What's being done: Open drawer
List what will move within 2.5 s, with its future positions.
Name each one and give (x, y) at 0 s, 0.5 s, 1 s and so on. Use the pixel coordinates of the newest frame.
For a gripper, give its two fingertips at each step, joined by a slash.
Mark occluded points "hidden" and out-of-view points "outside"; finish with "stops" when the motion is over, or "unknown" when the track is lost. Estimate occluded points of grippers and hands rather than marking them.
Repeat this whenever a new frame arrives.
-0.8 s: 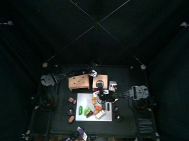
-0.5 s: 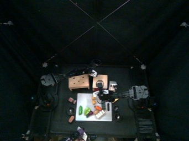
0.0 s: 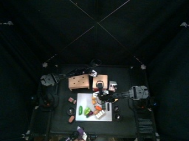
wooden drawer with red front: (100, 86) (99, 88) (99, 90) (99, 91) (99, 93) (99, 94)
right gripper: (98, 92)/(101, 92) (98, 94)/(100, 94) (98, 96)/(100, 96) (98, 97)/(100, 97) (98, 99)/(100, 98) (98, 99)/(100, 99)

